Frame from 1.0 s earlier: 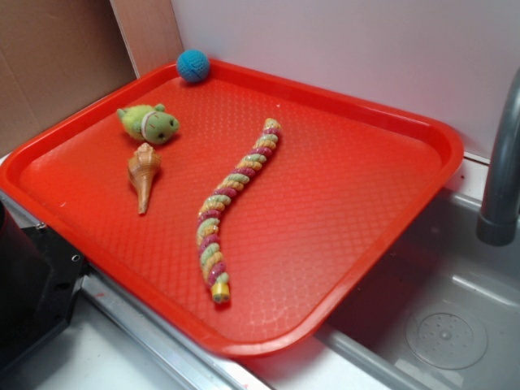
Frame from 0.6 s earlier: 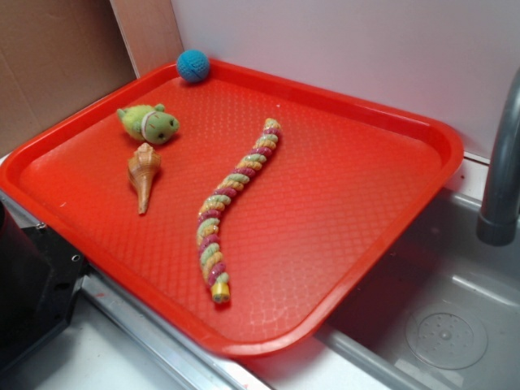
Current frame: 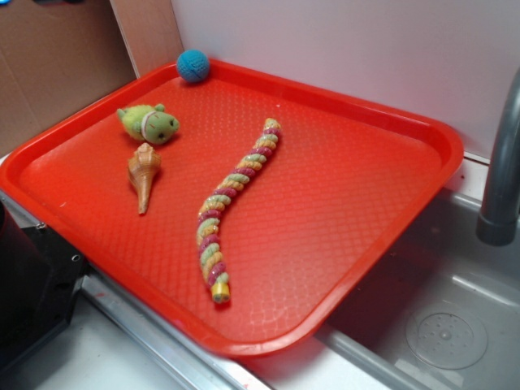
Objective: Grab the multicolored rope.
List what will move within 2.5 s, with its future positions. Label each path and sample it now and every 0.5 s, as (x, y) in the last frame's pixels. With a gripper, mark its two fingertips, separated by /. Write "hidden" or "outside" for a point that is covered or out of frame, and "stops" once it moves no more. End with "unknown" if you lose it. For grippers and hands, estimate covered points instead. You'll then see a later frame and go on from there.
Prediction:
robot's right gripper: (15, 8)/(77, 4) (90, 71)/(162, 56) (150, 140)/(218, 133) (188, 188)/(252, 188) (215, 207)/(271, 207) (230, 205)/(258, 206)

